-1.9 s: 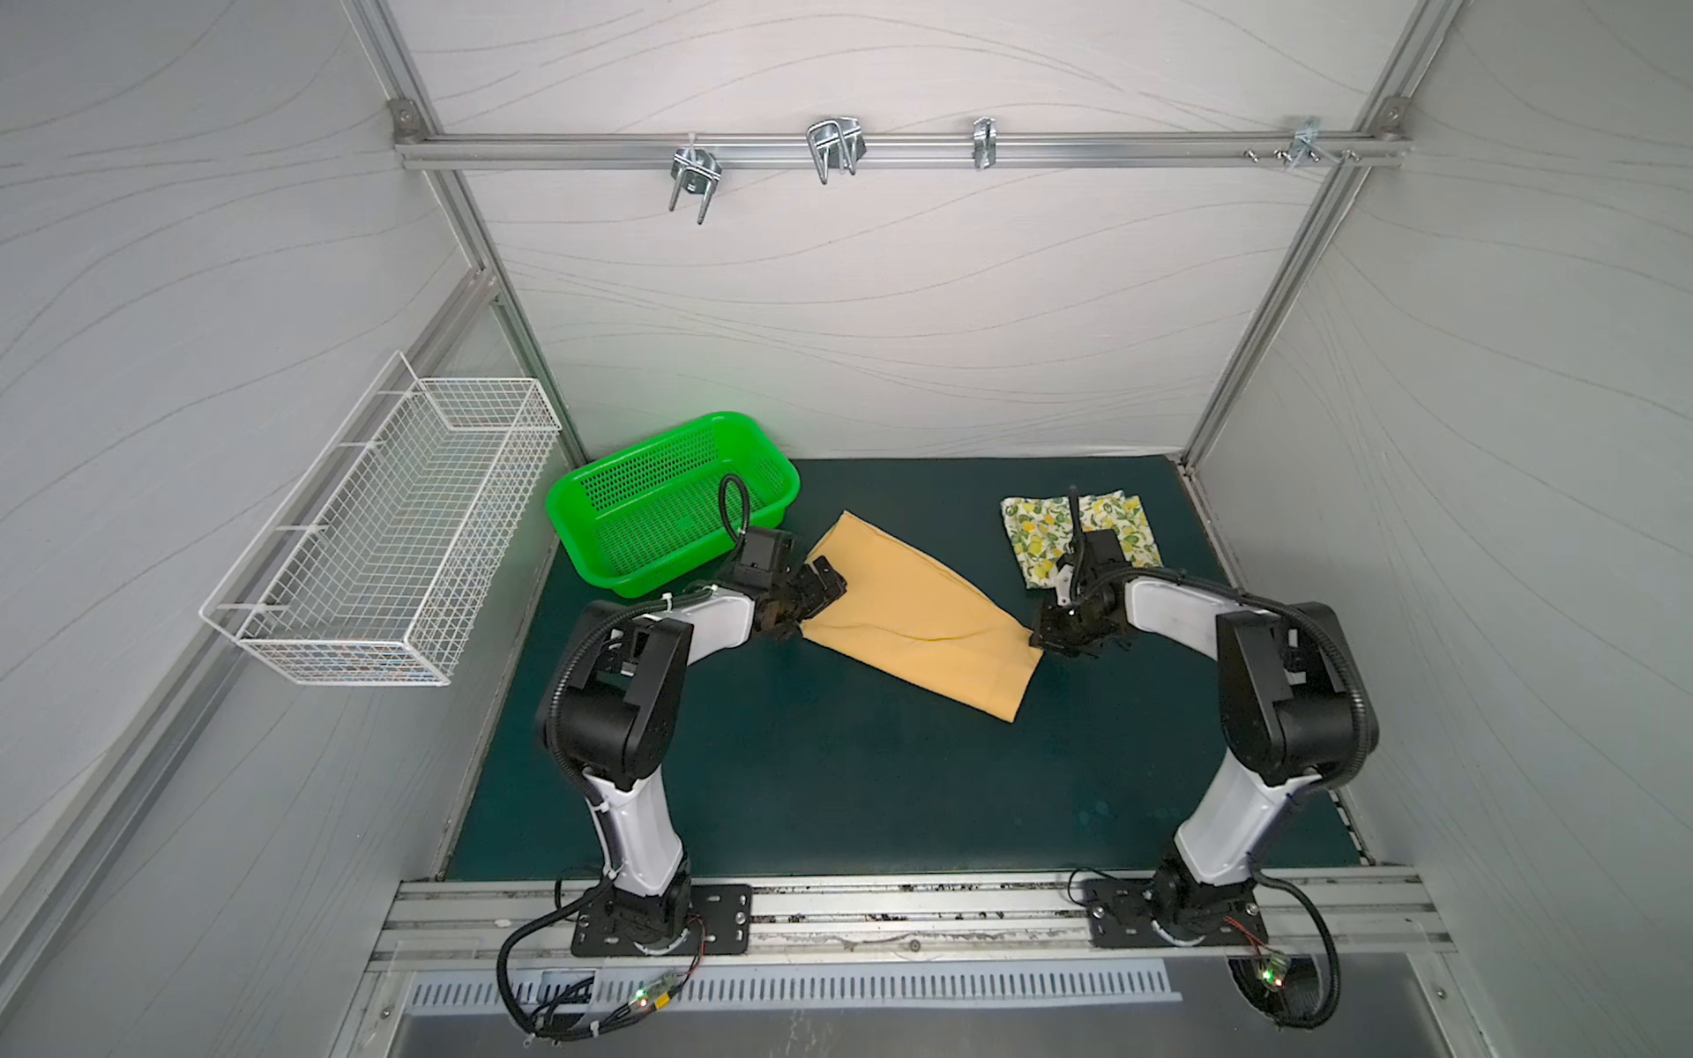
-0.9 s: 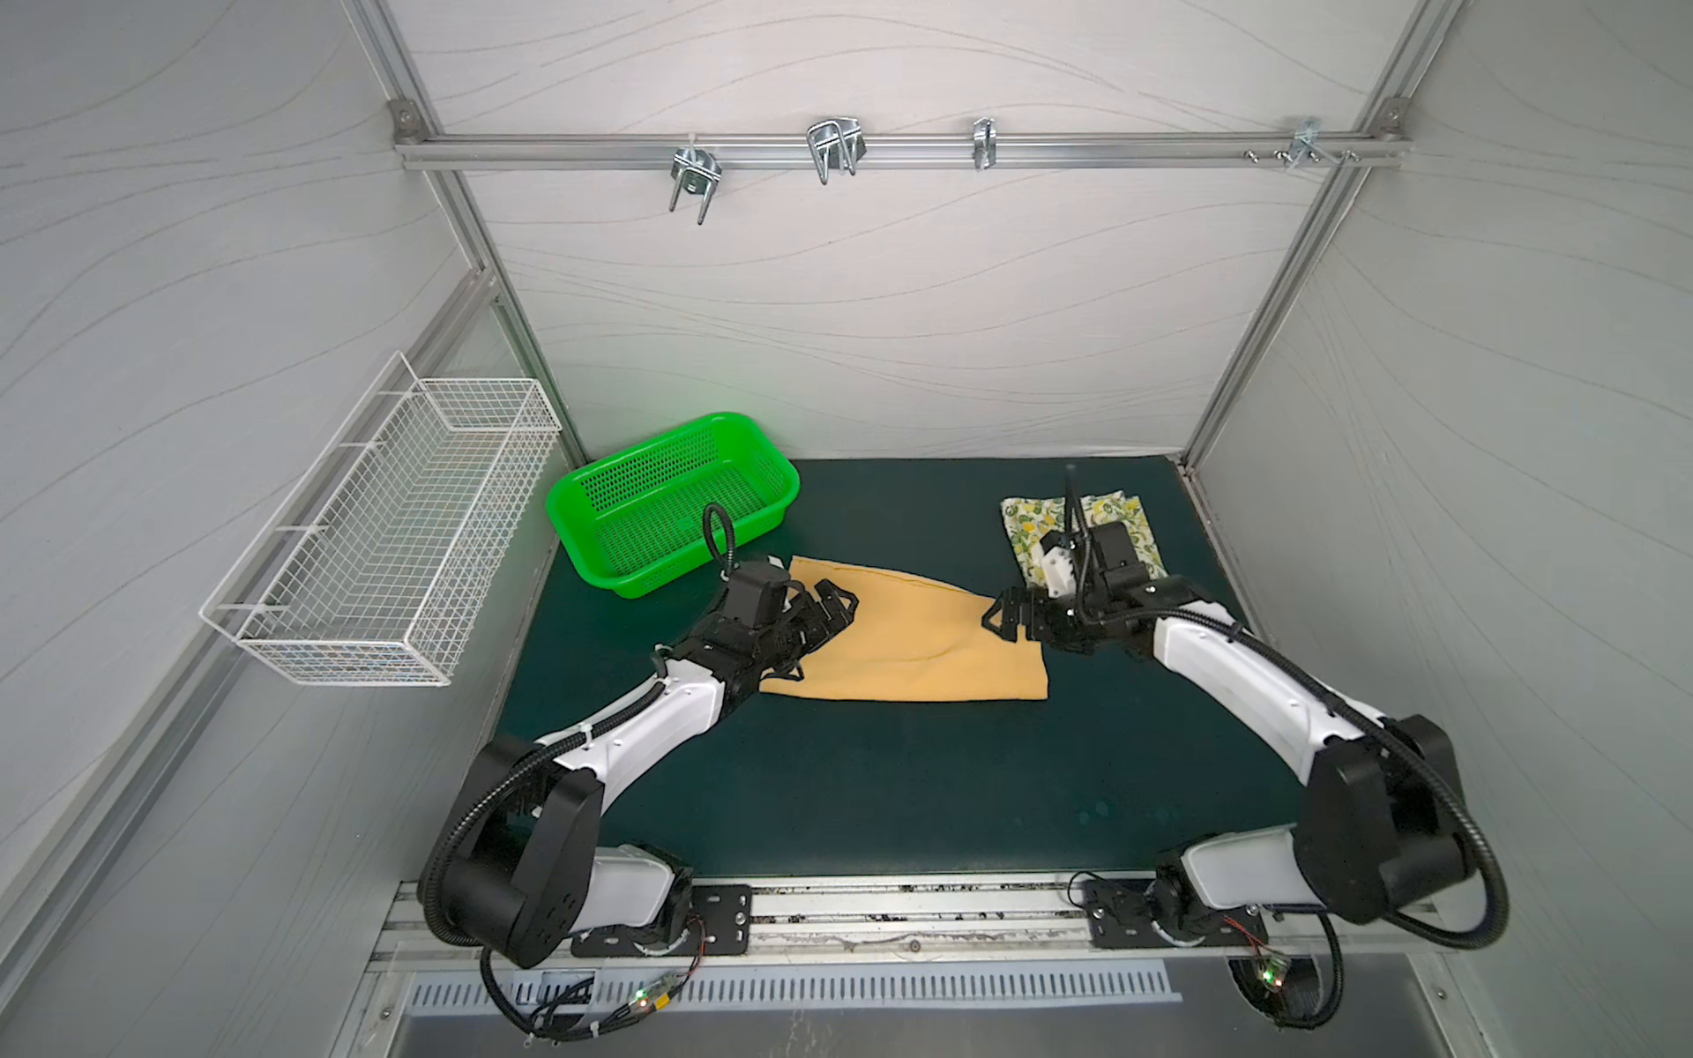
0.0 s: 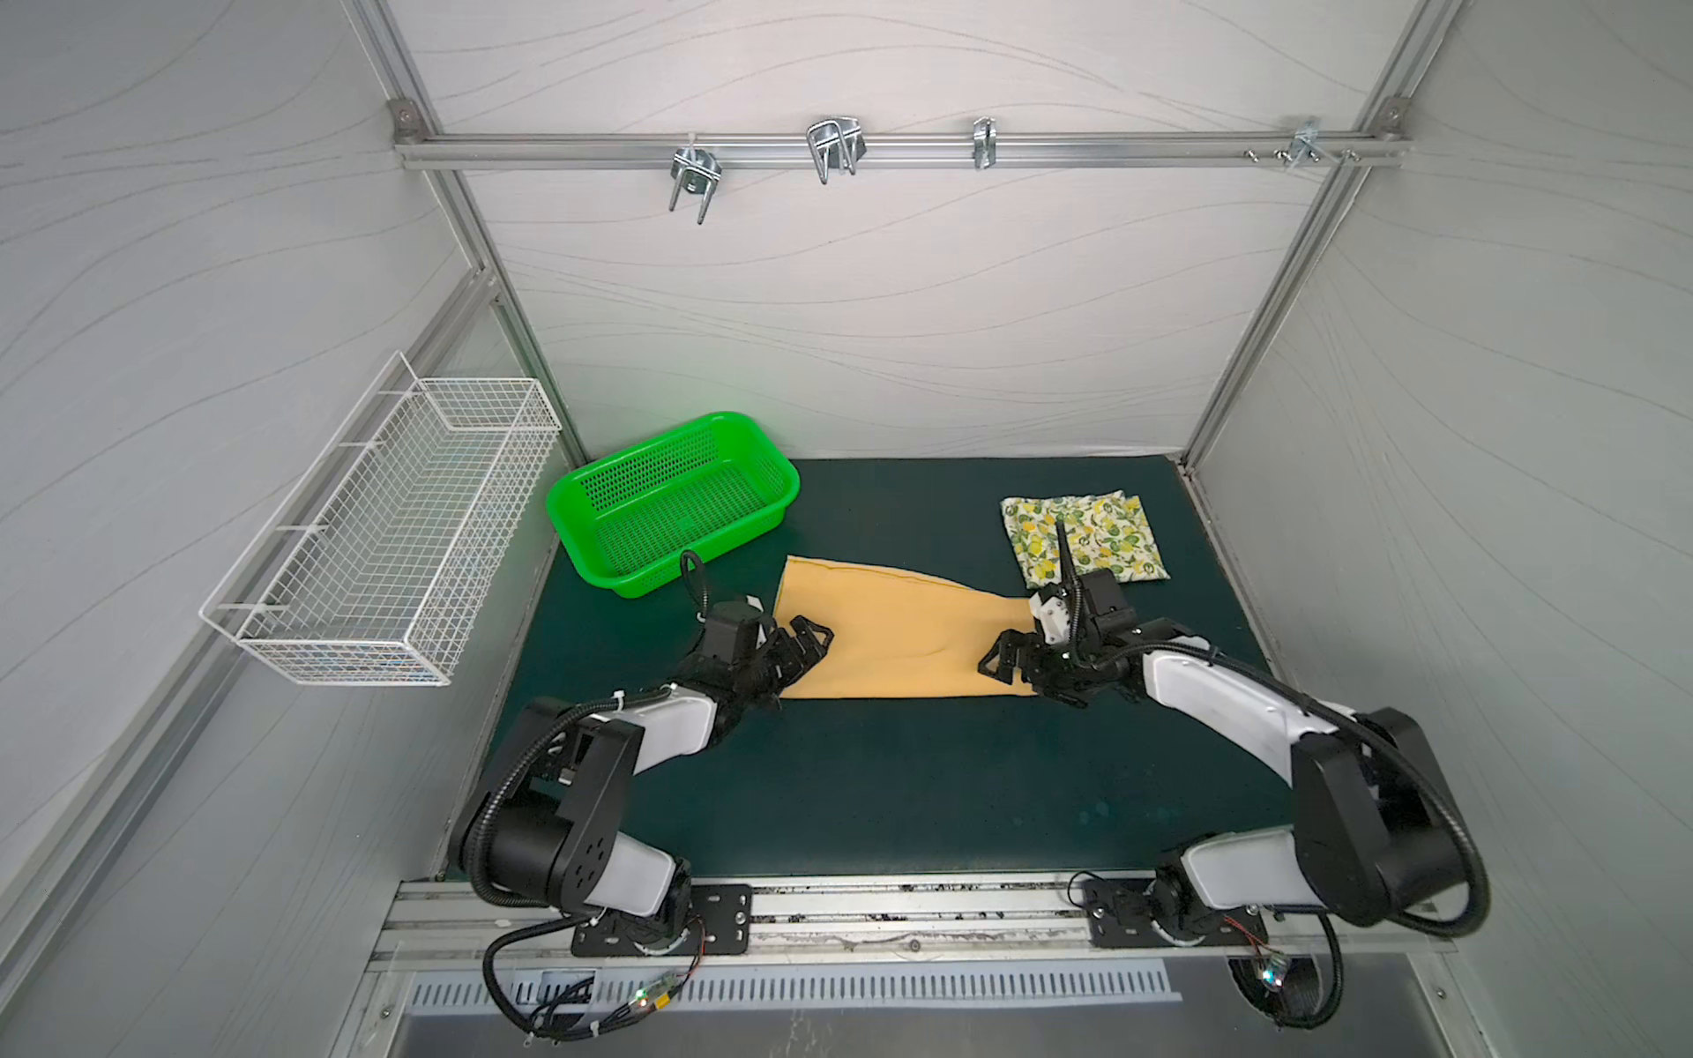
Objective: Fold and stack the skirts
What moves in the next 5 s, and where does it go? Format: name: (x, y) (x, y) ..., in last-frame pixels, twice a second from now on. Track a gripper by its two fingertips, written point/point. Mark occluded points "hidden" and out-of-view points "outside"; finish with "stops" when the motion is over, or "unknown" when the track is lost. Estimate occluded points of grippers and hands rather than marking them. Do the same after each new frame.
robot's left gripper: (791, 670)/(829, 634) (775, 698)/(816, 660) (763, 705)/(806, 667) (866, 619)/(912, 593) (971, 658)/(1011, 630) (972, 667)/(1005, 638) (901, 604)/(946, 580) (816, 672)/(864, 645) (776, 672)/(828, 644) stops
robot's right gripper: (980, 668)/(1030, 687) (956, 649)/(1004, 668) (969, 650)/(1019, 670) (1006, 605)/(1057, 626) (1050, 606)/(1094, 640) (1040, 617)/(1082, 651) (995, 640)/(1041, 667) (983, 632)/(1031, 655) (986, 630)/(1029, 649) (986, 633)/(1021, 647) (980, 632)/(1006, 644)

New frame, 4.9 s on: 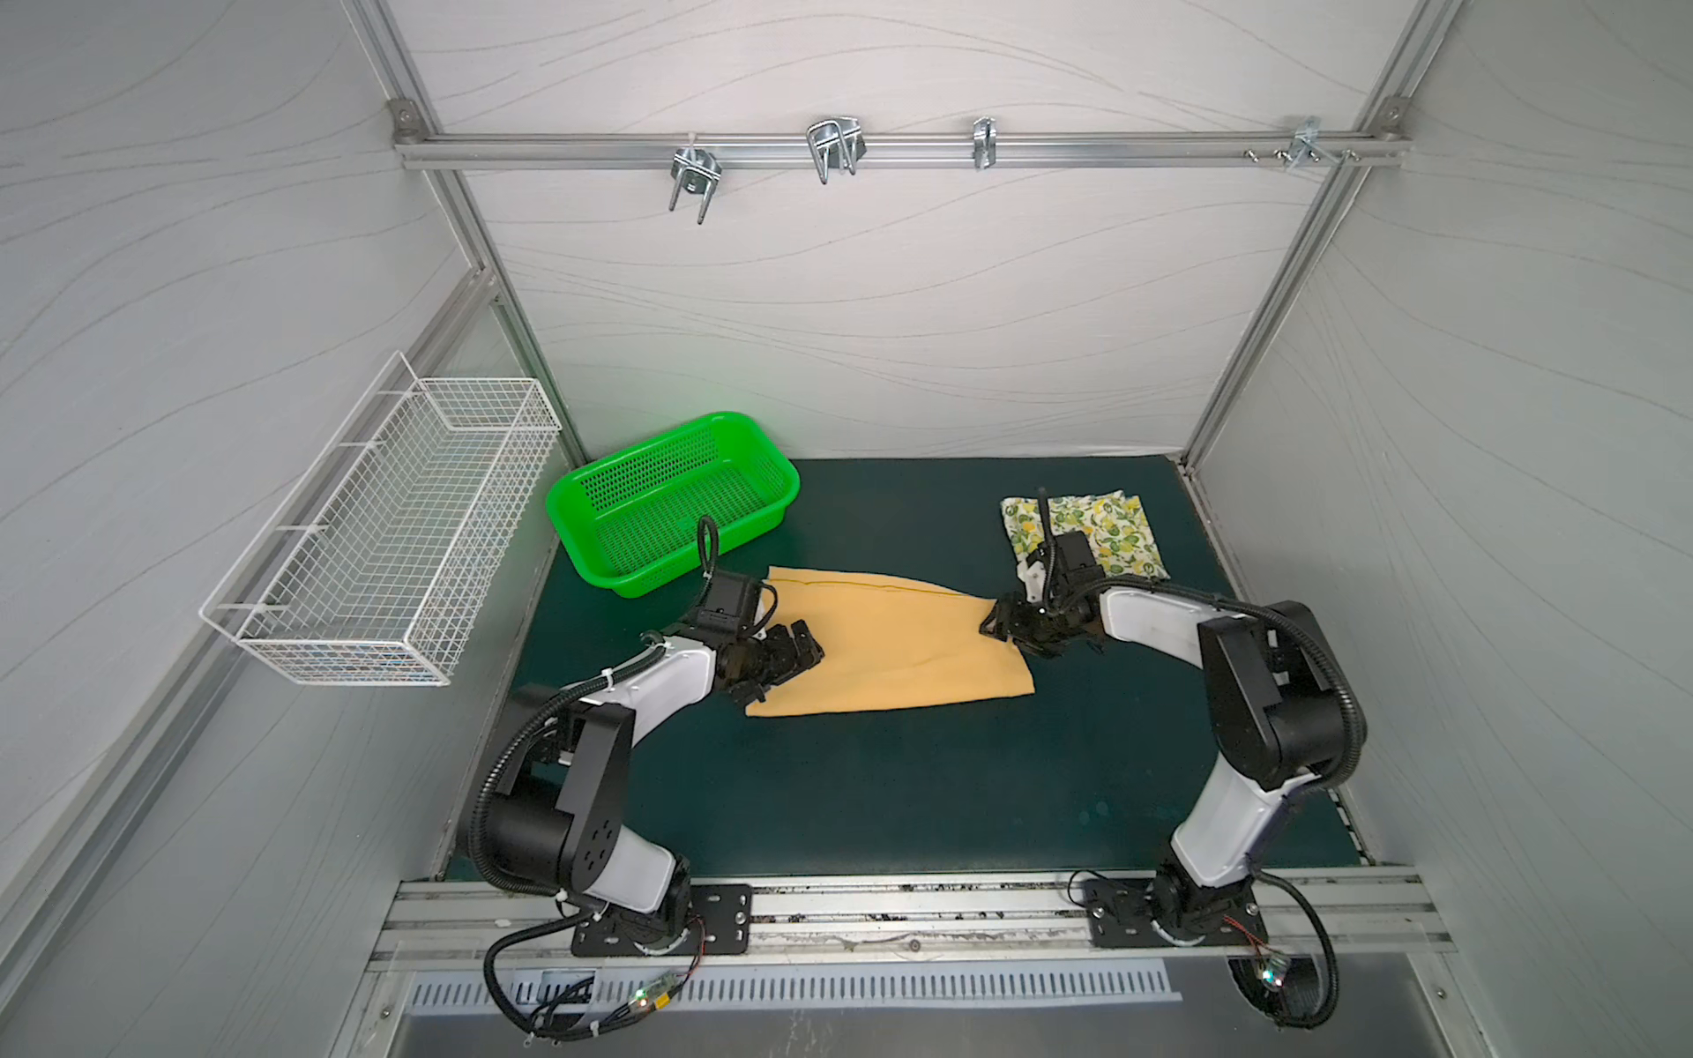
orange skirt: (884, 643) (881, 645) (905, 637) (915, 635) (923, 632) (925, 634) (925, 634) (923, 632) (920, 633) (912, 634) (897, 637)
robot's left gripper: (772, 684)/(823, 655) (776, 683)/(827, 653) (810, 651)/(858, 623) (905, 643)/(951, 619) (945, 665)/(990, 642) (960, 692)/(1003, 668) (953, 677)/(995, 652) (897, 635)/(939, 607) (841, 669)/(887, 643) stops
robot's right gripper: (979, 632)/(1007, 644) (990, 646)/(993, 648) (1005, 614)/(1008, 615) (1013, 609)/(1016, 609) (1020, 603)/(1023, 603) (1018, 598)/(1021, 598) (997, 593)/(999, 594) (996, 582)/(998, 584) (998, 583)/(1001, 585) (994, 585)/(996, 587) (944, 597)/(946, 599)

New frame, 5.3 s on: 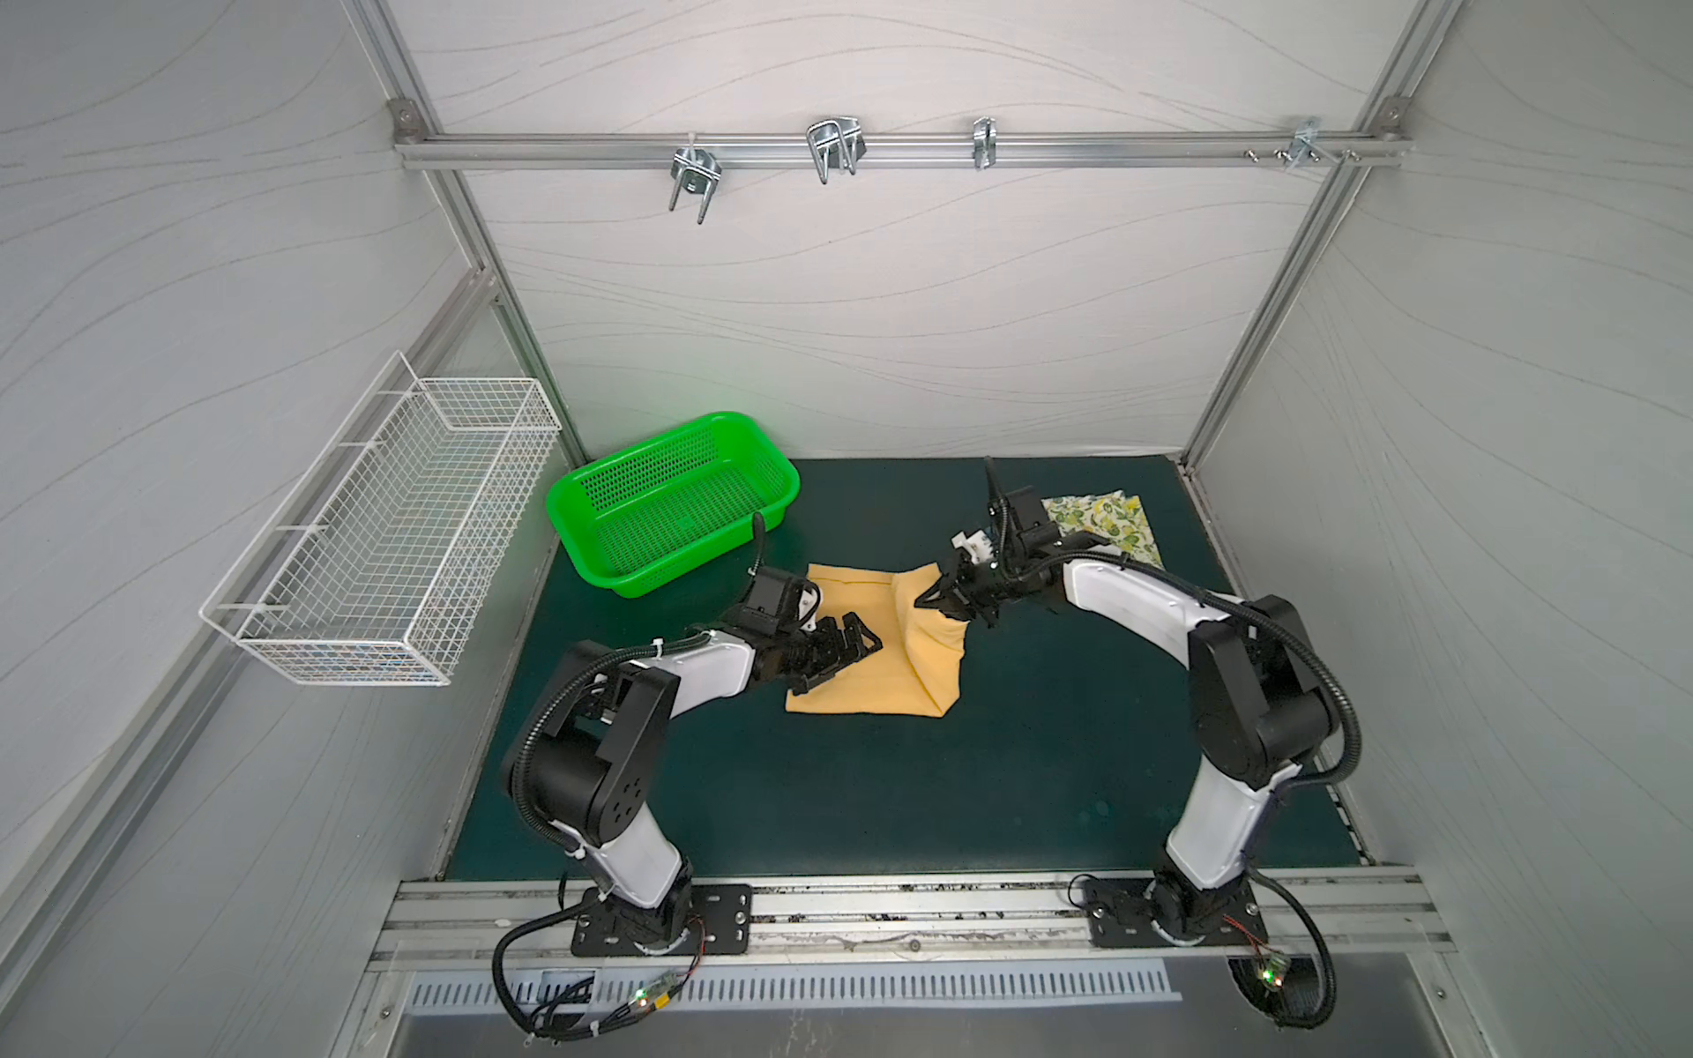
robot's right gripper: (915, 605)/(918, 607) (890, 624)/(892, 627) (870, 621)/(874, 627) (847, 609)/(862, 634) (822, 531)/(847, 579) (873, 573)/(913, 609) (857, 597)/(897, 632) (843, 604)/(880, 641) (834, 621)/(870, 658) (821, 639)/(856, 677) (832, 591)/(864, 630)

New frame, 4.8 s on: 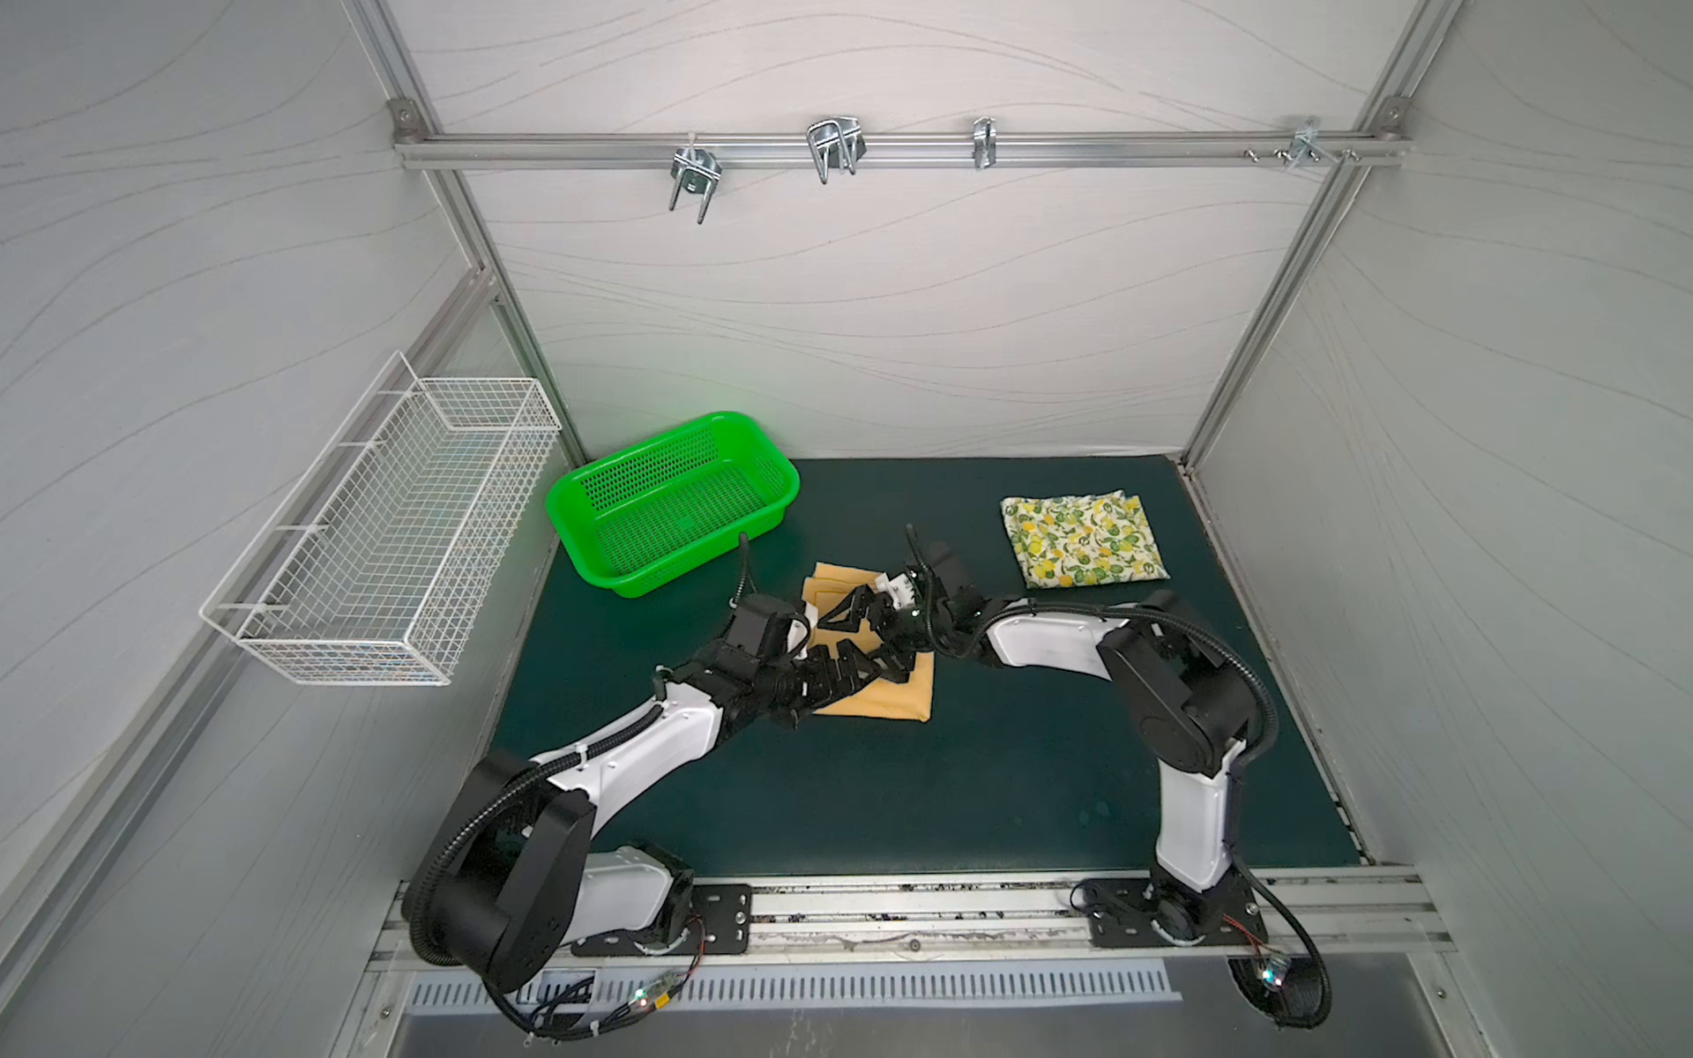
robot's left gripper: (833, 695)/(880, 672) (868, 678)/(916, 656) (884, 684)/(931, 660) (865, 688)/(910, 661) (858, 672)/(899, 645) (843, 640)/(886, 613) (844, 613)/(886, 585) (841, 597)/(881, 566) (831, 662)/(870, 628) (824, 670)/(860, 636) (825, 653)/(862, 617)
robot's right gripper: (821, 623)/(854, 663) (871, 569)/(904, 607) (878, 565)/(911, 602) (890, 575)/(918, 613) (909, 590)/(935, 629) (910, 626)/(938, 663) (873, 655)/(907, 686) (899, 557)/(934, 581) (881, 545)/(911, 572) (888, 567)/(918, 597) (899, 553)/(928, 584)

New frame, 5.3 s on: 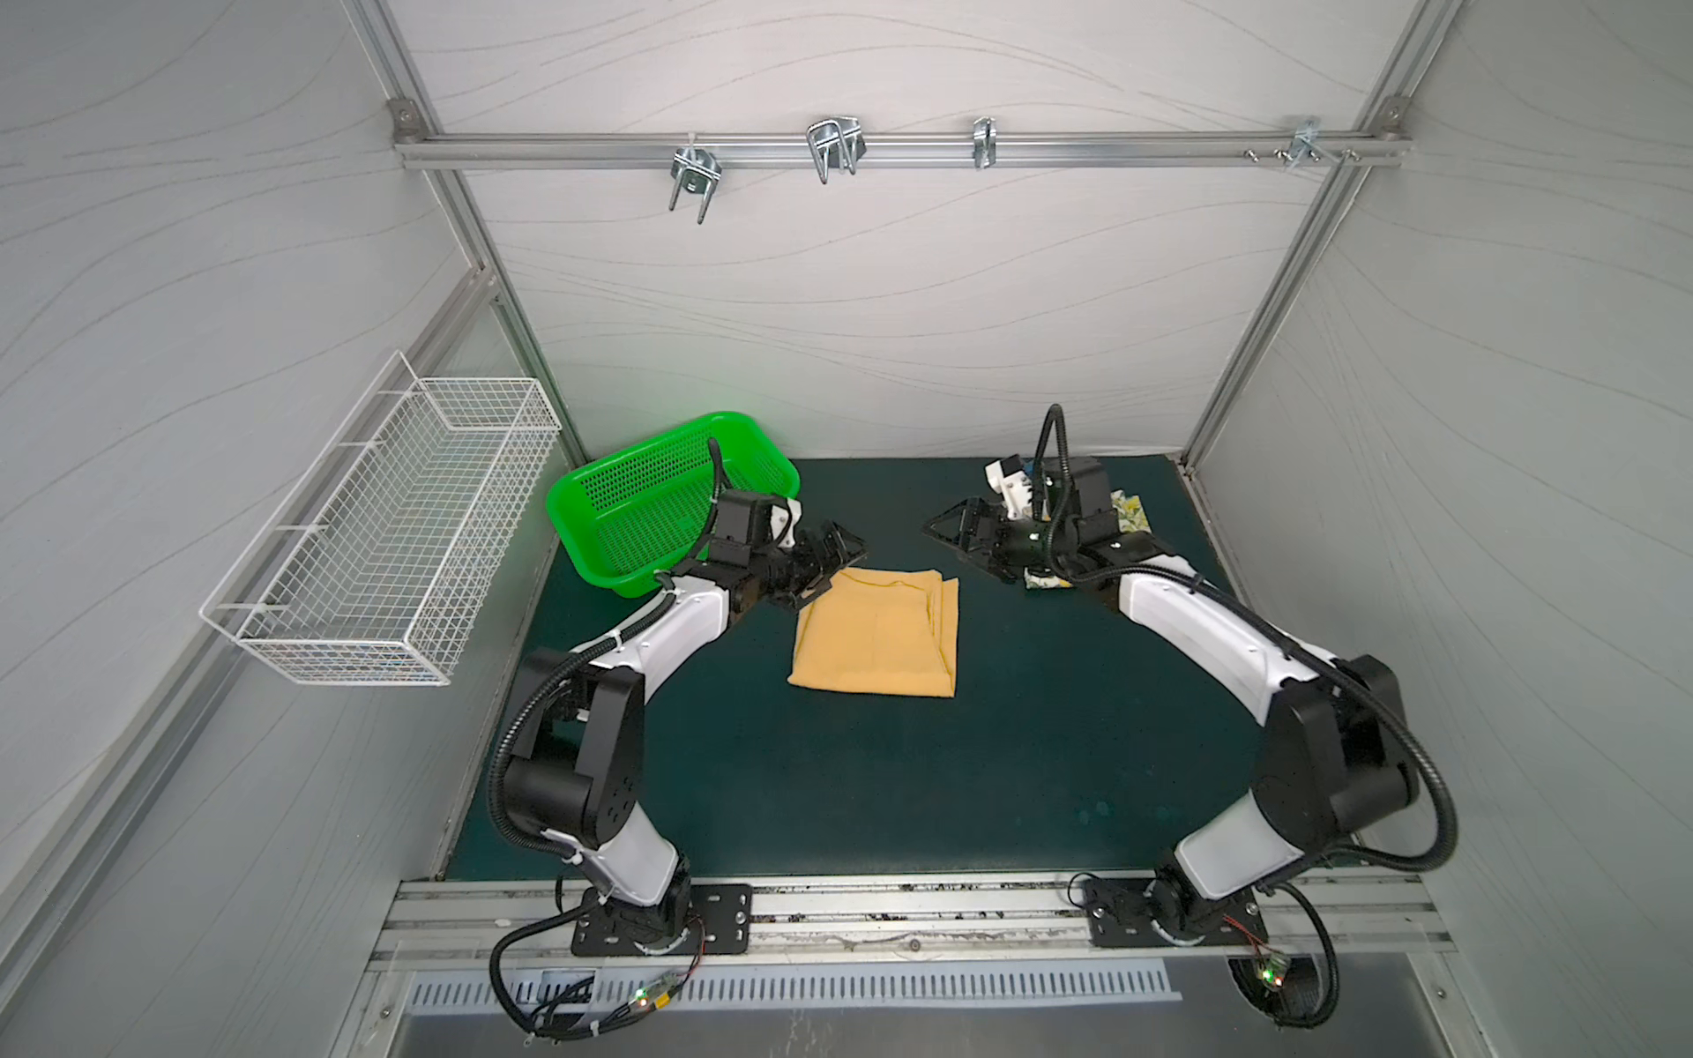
orange skirt: (876, 632) (876, 632) (876, 632) (876, 632) (876, 632) (876, 632) (862, 632) (897, 603) (989, 542) (1034, 539) (1069, 542)
robot's left gripper: (831, 583)/(868, 548) (843, 589)/(876, 551) (844, 585)/(876, 548) (842, 583)/(874, 547) (789, 564)/(838, 533) (767, 626)/(821, 597) (763, 641)/(817, 611) (773, 646)/(823, 617) (784, 636)/(831, 607) stops
robot's right gripper: (924, 528)/(957, 552) (952, 589)/(993, 609) (954, 615)/(997, 635) (951, 623)/(998, 641) (932, 629)/(981, 643) (903, 630)/(948, 637) (914, 639)/(916, 639) (944, 582)/(947, 582) (1020, 511)/(1023, 512) (1076, 496)/(1079, 496) (1113, 534)/(1116, 535)

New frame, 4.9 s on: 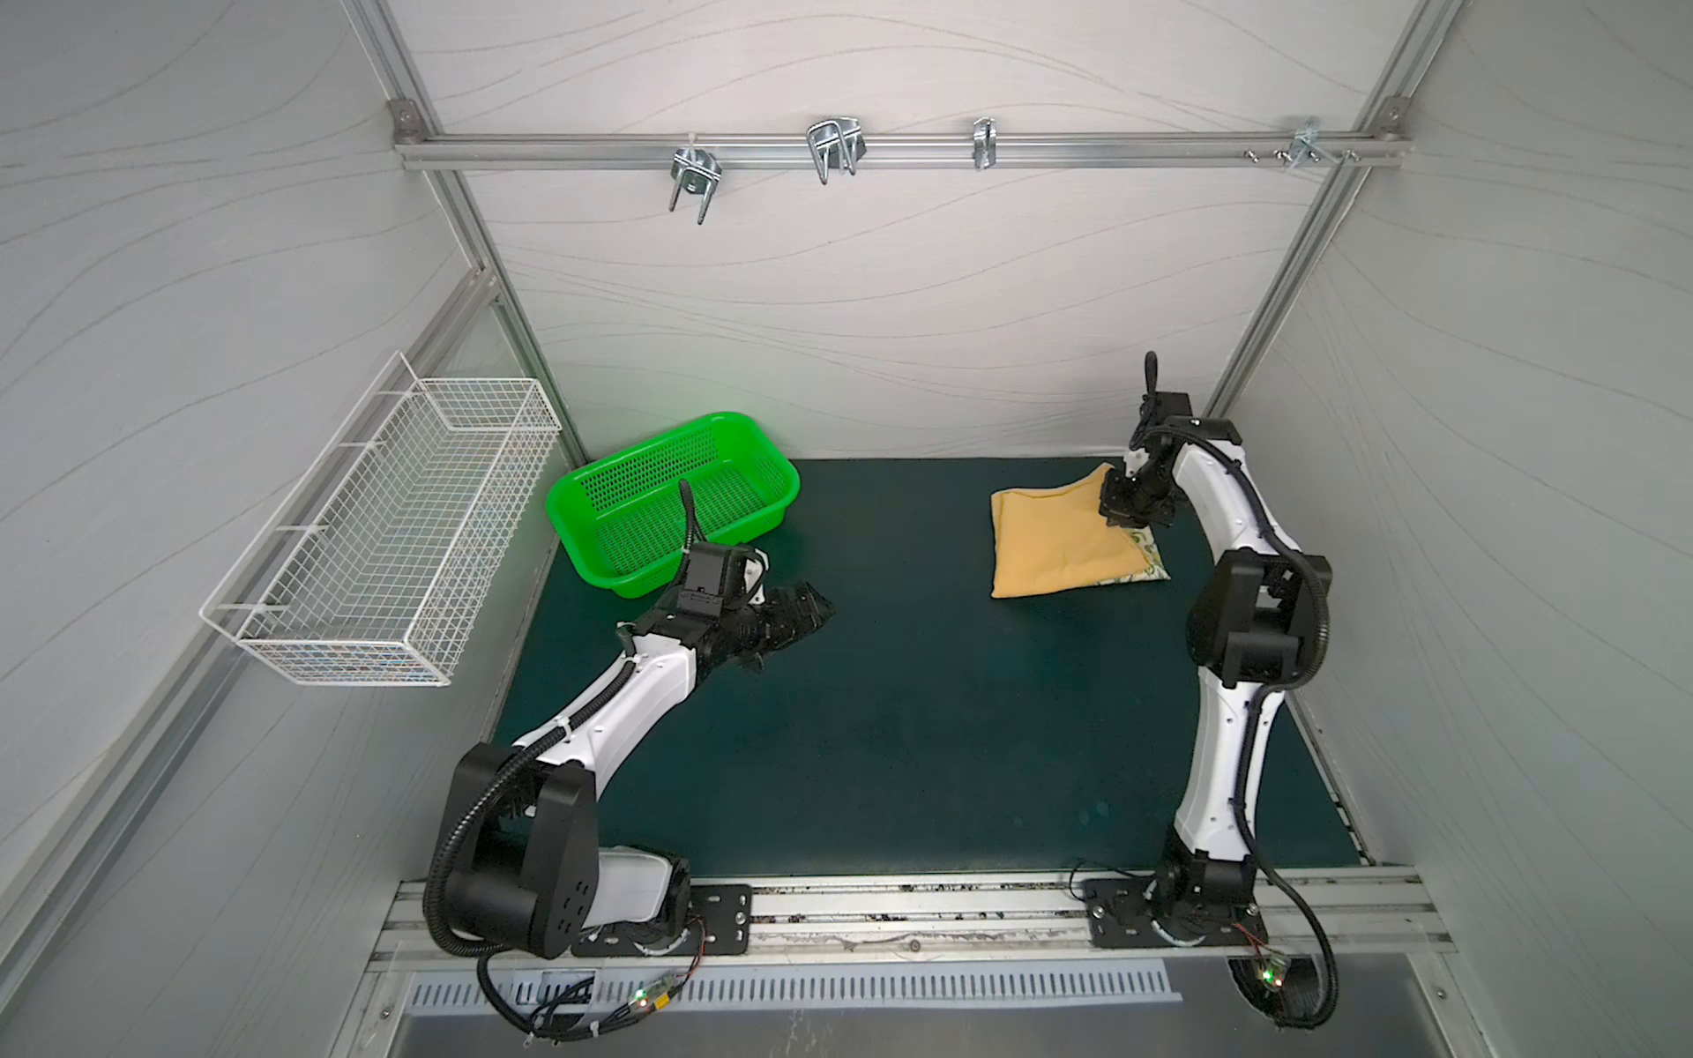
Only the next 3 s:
robot's left gripper: (784, 637)/(832, 608) (783, 640)/(831, 610) (768, 638)/(819, 608) (713, 614)/(778, 594) (661, 648)/(730, 631) (628, 653)/(691, 628) (654, 631)/(715, 618)
robot's right gripper: (1108, 521)/(1111, 522) (1114, 527)/(1134, 532) (1083, 481)/(1141, 501) (1014, 490)/(1067, 508) (989, 550)/(1042, 564) (1028, 603)/(1089, 601) (1056, 612)/(1122, 610)

